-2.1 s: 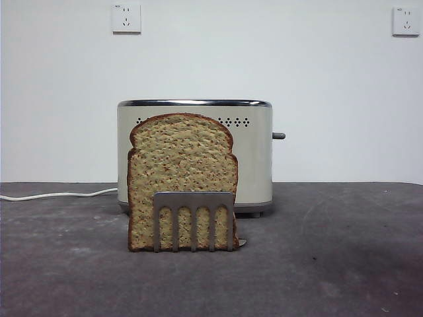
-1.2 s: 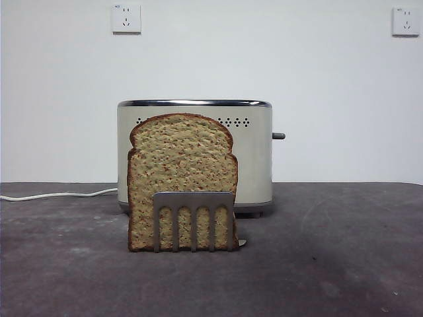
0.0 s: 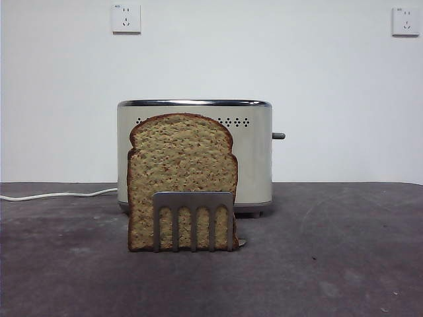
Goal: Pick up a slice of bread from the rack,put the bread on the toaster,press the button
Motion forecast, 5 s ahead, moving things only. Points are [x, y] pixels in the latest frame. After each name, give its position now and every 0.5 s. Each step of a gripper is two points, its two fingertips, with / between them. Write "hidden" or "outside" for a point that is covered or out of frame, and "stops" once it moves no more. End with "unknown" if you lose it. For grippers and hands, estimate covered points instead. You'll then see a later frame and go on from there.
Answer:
slice of brown bread: [182, 184] [182, 184] [182, 184] [182, 184] [182, 184] [186, 148] [188, 30] [183, 25] [194, 64] [194, 87] [197, 112]
left gripper: outside outside outside [183, 107]/[184, 104] [187, 135]/[186, 132] [188, 129]/[188, 127] outside outside [195, 38]/[194, 38] [195, 59]/[195, 59] [200, 75]/[200, 77]

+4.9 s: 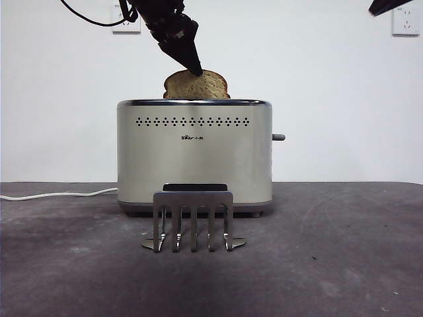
slice of brown bread: [197, 112] [197, 112] [197, 112] [197, 115] [198, 128] [198, 138] [198, 138] [197, 136] [192, 112] stops
grey toaster lever: [280, 137] [280, 137] [280, 137] [280, 140] [279, 154] [279, 166] [279, 166] [279, 164] [279, 136] stops
right gripper: [369, 11]/[373, 15] [317, 55]/[319, 58] [291, 98]/[293, 100] [277, 122]/[279, 124] [274, 147]/[276, 149] [276, 159]/[278, 160] [276, 159]/[278, 160] [277, 151]/[279, 152] [304, 30]/[306, 32] outside outside

